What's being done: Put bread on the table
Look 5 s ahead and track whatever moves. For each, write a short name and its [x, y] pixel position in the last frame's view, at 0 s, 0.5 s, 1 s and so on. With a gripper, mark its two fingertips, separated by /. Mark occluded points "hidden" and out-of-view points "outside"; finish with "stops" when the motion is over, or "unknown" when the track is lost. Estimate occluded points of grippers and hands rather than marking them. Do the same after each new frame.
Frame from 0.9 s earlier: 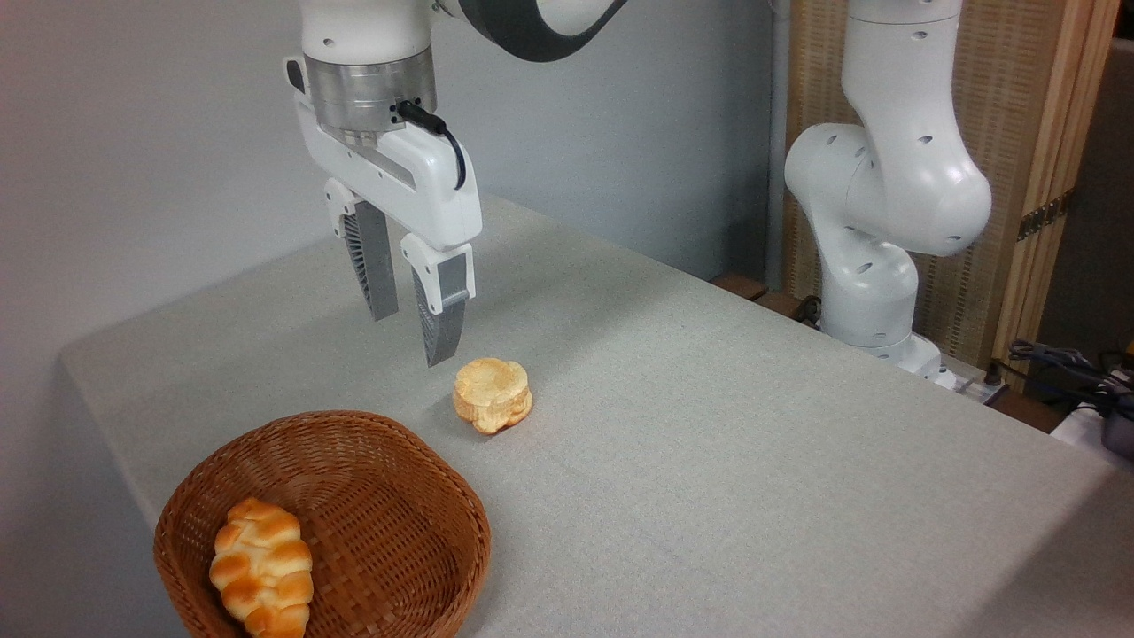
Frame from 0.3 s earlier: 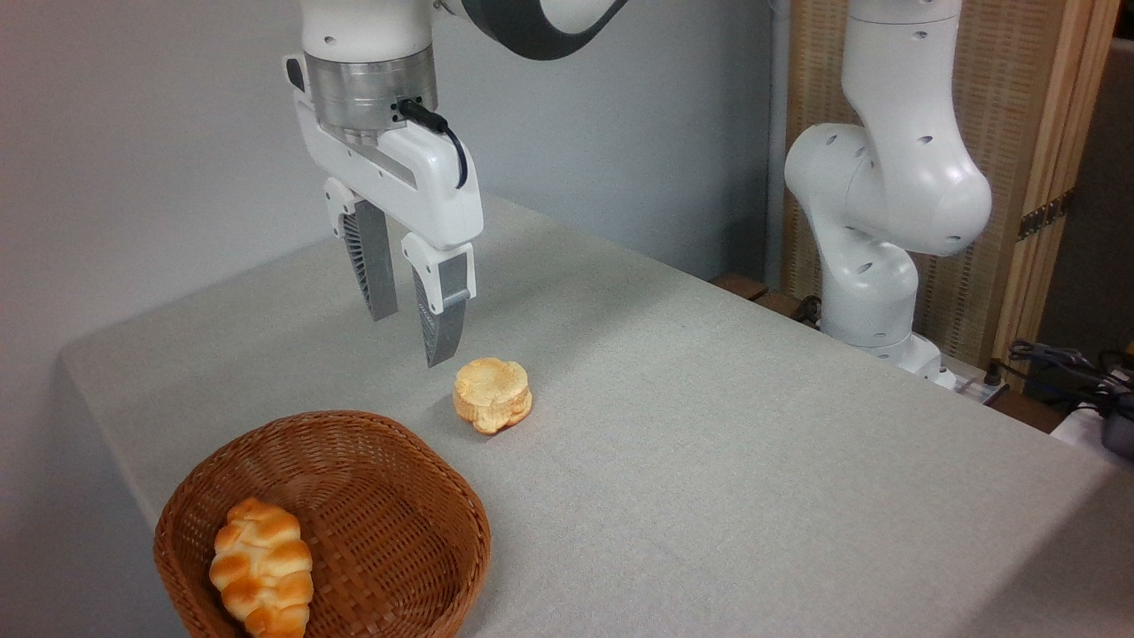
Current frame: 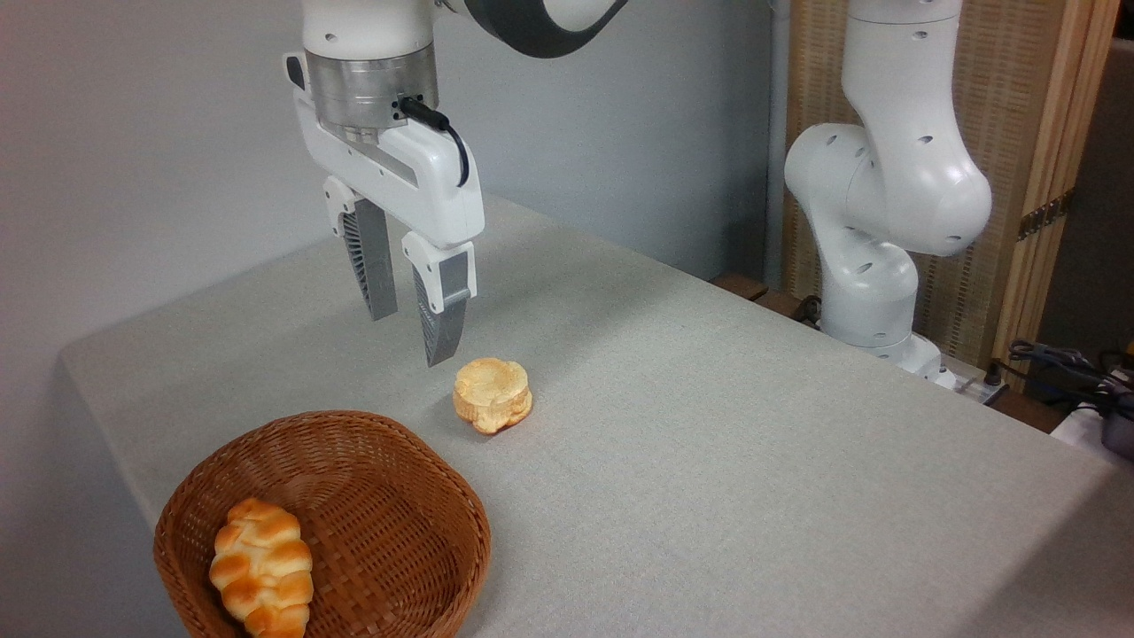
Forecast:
braided bread loaf: [262, 571] [262, 571] [262, 571] [262, 571] [262, 571] [266, 571] [268, 569] [266, 567] [255, 535] [356, 444] [457, 391]
robot gripper: [381, 317]/[436, 363] [381, 317]/[436, 363] [372, 333]/[425, 381] [279, 433]/[363, 465] [202, 525]/[308, 544] [200, 553]/[301, 571] [218, 555]/[303, 572] [234, 549]/[292, 565] [236, 507]/[275, 523] [341, 419]/[369, 431] [446, 371]/[466, 381]

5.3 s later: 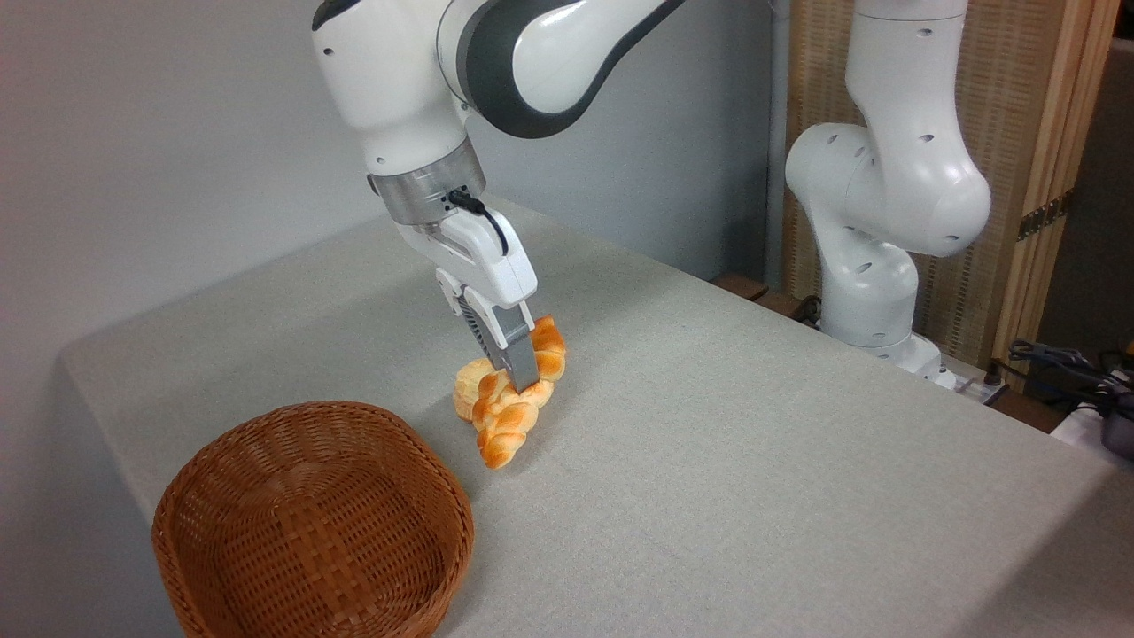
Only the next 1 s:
braided bread loaf: [517, 393] [549, 402] [581, 410]
robot gripper: [508, 378]/[526, 388] [475, 371]/[505, 393] [442, 364]/[483, 397]

